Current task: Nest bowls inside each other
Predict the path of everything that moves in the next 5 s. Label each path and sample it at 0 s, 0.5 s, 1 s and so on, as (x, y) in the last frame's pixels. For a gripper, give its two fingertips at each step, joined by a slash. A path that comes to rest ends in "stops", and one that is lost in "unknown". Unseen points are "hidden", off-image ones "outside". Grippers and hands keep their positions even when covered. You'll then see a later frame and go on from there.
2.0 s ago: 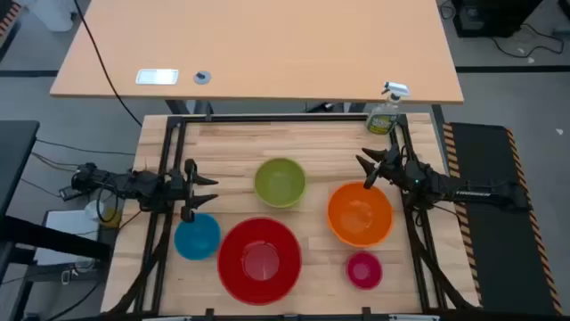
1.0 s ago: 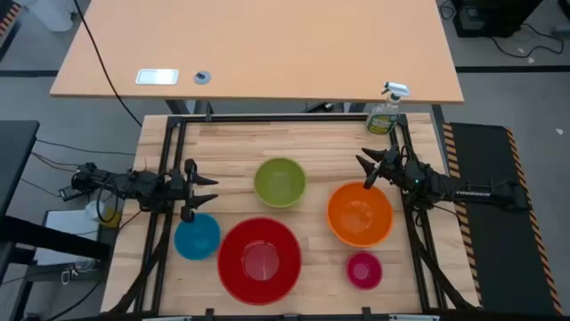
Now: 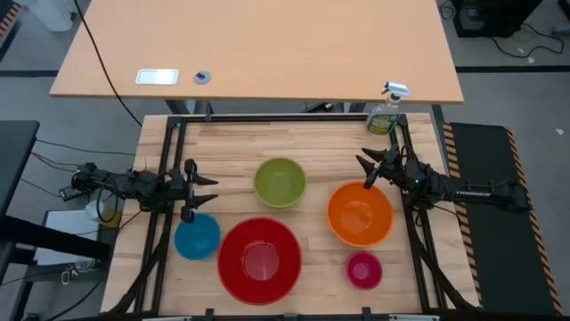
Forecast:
orange bowl: (360, 214) (360, 214) (360, 214) (360, 214) (360, 214) (360, 214) (355, 215) (331, 219) (299, 229) (276, 241) (264, 256)
robot's left gripper: (218, 184)/(217, 195) (216, 181)/(216, 193) (212, 177)/(212, 188) (215, 170)/(216, 182) (217, 166)/(218, 178) (226, 175)/(227, 187) (227, 176)/(228, 187) (223, 174)/(224, 185) (219, 174)/(219, 186) (205, 172)/(203, 184) (203, 171)/(201, 184)
robot's right gripper: (357, 155)/(362, 149) (357, 155)/(362, 149) (365, 144)/(366, 141) (339, 155)/(343, 151) (342, 178)/(345, 173) (352, 189)/(359, 175) (353, 190)/(355, 184) (348, 188)/(348, 188) (319, 186)/(320, 186) (279, 219)/(279, 219) (269, 230)/(269, 229)

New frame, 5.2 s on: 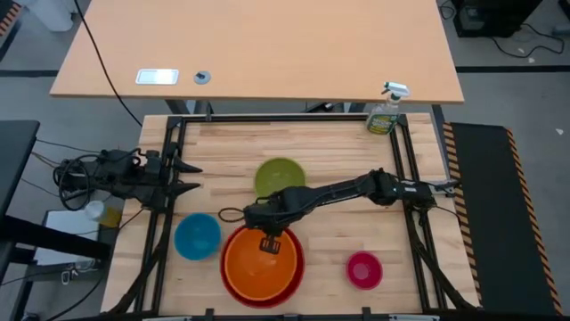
green bowl: (280, 183) (280, 183) (280, 183) (280, 183) (280, 183) (284, 183) (279, 204) (272, 232) (265, 257) stops
robot's left gripper: (203, 172)/(201, 184) (204, 172)/(202, 185) (205, 174)/(203, 186) (205, 177)/(204, 189) (205, 178)/(204, 189) (205, 178)/(204, 189) (205, 176)/(204, 187) (205, 175)/(204, 186) (210, 178)/(209, 190) (221, 199)/(220, 210) (209, 215)/(205, 225)
robot's right gripper: (269, 230)/(270, 229) (269, 229)/(273, 219) (290, 190)/(295, 180) (298, 170)/(304, 160) (295, 173)/(299, 167) (297, 166)/(298, 165) (295, 175)/(296, 174) (266, 235)/(266, 234) (271, 236)/(272, 232) (292, 215)/(296, 203) (300, 217)/(303, 207)

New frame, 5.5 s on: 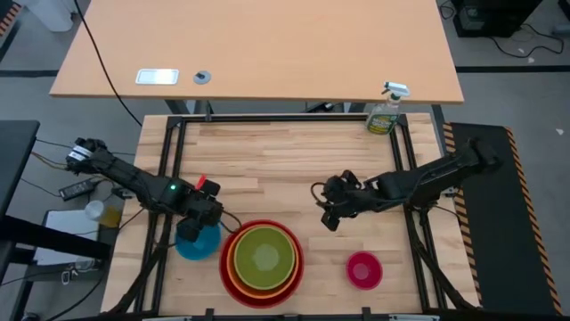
blue bowl: (197, 236) (196, 237) (193, 238) (197, 240) (241, 255) (265, 257) stops
robot's left gripper: (213, 209)/(208, 219) (214, 214)/(209, 223) (205, 216)/(205, 217) (199, 219)/(199, 219) (250, 226)/(250, 226) (267, 232)/(267, 233) (265, 224)/(260, 238) (249, 241)/(242, 253) (240, 233)/(235, 243) (220, 203)/(218, 215) (219, 195)/(217, 207)
robot's right gripper: (317, 204)/(321, 196) (313, 207)/(317, 198) (312, 208)/(315, 200) (310, 209)/(313, 200) (308, 207)/(312, 199) (309, 206)/(313, 198) (309, 206)/(313, 198) (302, 223)/(305, 214) (321, 244)/(324, 235) (357, 259)/(363, 245) (363, 263)/(367, 253)

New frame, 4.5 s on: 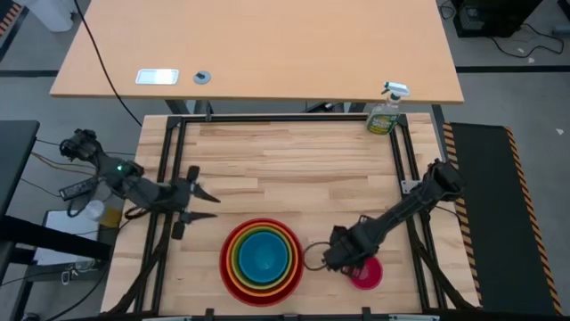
small pink bowl: (363, 270) (363, 270) (346, 263) (319, 256) (269, 252) stops
robot's right gripper: (357, 259)/(363, 245) (363, 263)/(367, 253) (362, 262)/(362, 262) (325, 237)/(325, 237) (272, 236)/(272, 235) (258, 242)/(259, 241) (271, 247)/(273, 240) (277, 229)/(280, 219) (297, 212)/(300, 204) (330, 186)/(334, 179) (348, 180)/(351, 174)

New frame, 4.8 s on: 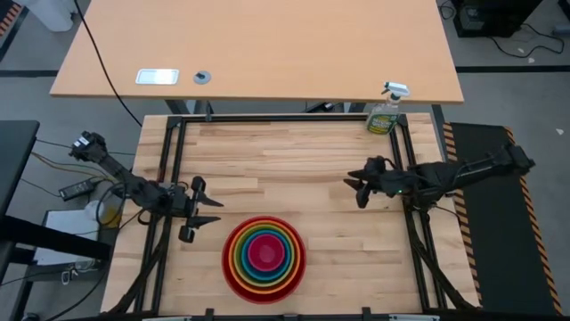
robot's left gripper: (222, 206)/(220, 218) (222, 216)/(218, 226) (215, 224)/(209, 235) (223, 220)/(218, 231) (222, 201)/(220, 209) stops
robot's right gripper: (344, 180)/(347, 174) (352, 180)/(355, 175) (358, 175)/(360, 171) (359, 170)/(361, 165) (363, 155)/(364, 152) (364, 150)/(366, 148) stops

